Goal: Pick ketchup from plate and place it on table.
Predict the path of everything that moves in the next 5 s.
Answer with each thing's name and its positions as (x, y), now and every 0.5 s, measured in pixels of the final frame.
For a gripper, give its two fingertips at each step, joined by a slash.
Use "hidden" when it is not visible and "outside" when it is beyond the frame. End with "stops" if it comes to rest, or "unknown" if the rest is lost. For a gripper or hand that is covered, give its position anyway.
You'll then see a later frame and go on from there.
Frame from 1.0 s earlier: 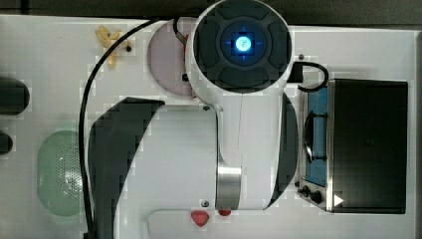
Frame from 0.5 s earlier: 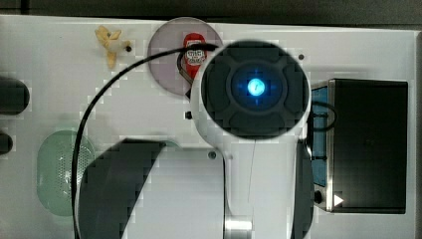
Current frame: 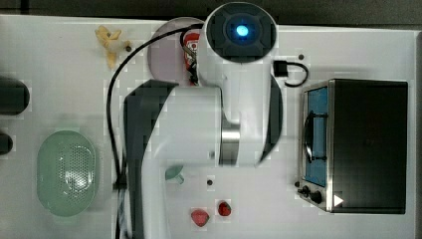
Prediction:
red ketchup bottle: (194, 59) (194, 59) (194, 59) hidden hidden hidden (196, 70) hidden hidden hidden hidden
gripper: (234, 109)/(202, 84) (224, 107)/(195, 96) (218, 91)/(189, 83) (217, 70)/(190, 65) (211, 65)/(185, 61) (210, 66)/(188, 62) (210, 60)/(191, 57) (214, 71)/(193, 67) (249, 68)/(222, 59) (258, 116)/(234, 106) (240, 145)/(221, 138)

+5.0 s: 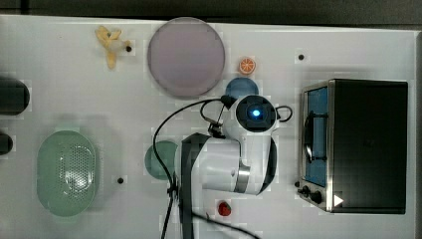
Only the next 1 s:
gripper: (241, 144)/(221, 136) (237, 153)/(213, 144) (240, 136)/(212, 126)

